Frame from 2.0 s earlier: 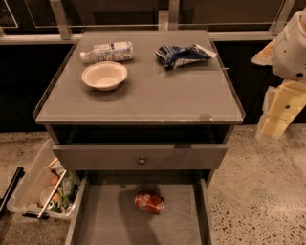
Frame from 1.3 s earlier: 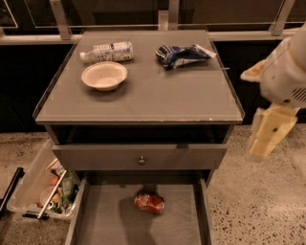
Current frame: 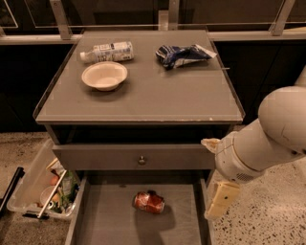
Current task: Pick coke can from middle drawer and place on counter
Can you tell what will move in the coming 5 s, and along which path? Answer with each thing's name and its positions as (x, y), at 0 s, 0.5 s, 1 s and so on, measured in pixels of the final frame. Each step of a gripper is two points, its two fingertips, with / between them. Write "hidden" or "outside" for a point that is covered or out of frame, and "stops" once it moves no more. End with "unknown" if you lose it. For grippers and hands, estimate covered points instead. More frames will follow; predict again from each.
white robot gripper with yellow fingers: (201, 142)/(208, 217) (199, 146)/(202, 216) (196, 151)/(194, 216) (190, 157)/(186, 218) (182, 166)/(179, 227) (175, 174)/(171, 234) (164, 182)/(160, 241) (158, 185)/(152, 241) (155, 185)/(148, 236) (154, 183)/(147, 233) (153, 184)/(146, 232)

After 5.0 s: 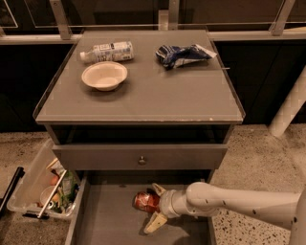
red coke can: (149, 203) (149, 203) (148, 204) (146, 206) (146, 206) (150, 206) (154, 205) (163, 193) (169, 178) (173, 166) (180, 157)
white robot gripper with yellow fingers: (153, 184)/(146, 232) (153, 185)/(145, 228) (150, 191)/(143, 219) (147, 195)/(143, 213) (146, 196)/(142, 214) (150, 195)/(147, 214) (153, 194)/(152, 215) (160, 181)/(159, 203) (166, 166)/(166, 188) (170, 154)/(171, 177) (177, 144)/(177, 169)

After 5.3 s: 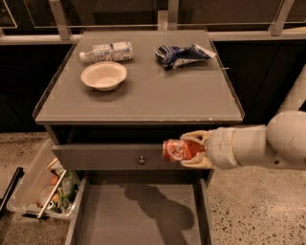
red coke can: (185, 150) (204, 120) (211, 106) (210, 97) (205, 82) (197, 70) (181, 71) (171, 75) (168, 77) stops
white robot gripper with yellow fingers: (181, 137)/(181, 163) (200, 106)/(200, 134) (207, 91)/(207, 120) (206, 82)/(205, 110) (203, 67)/(200, 93) (197, 55)/(193, 79) (181, 56)/(179, 78) (170, 60)/(169, 81) (168, 63)/(166, 83) stops

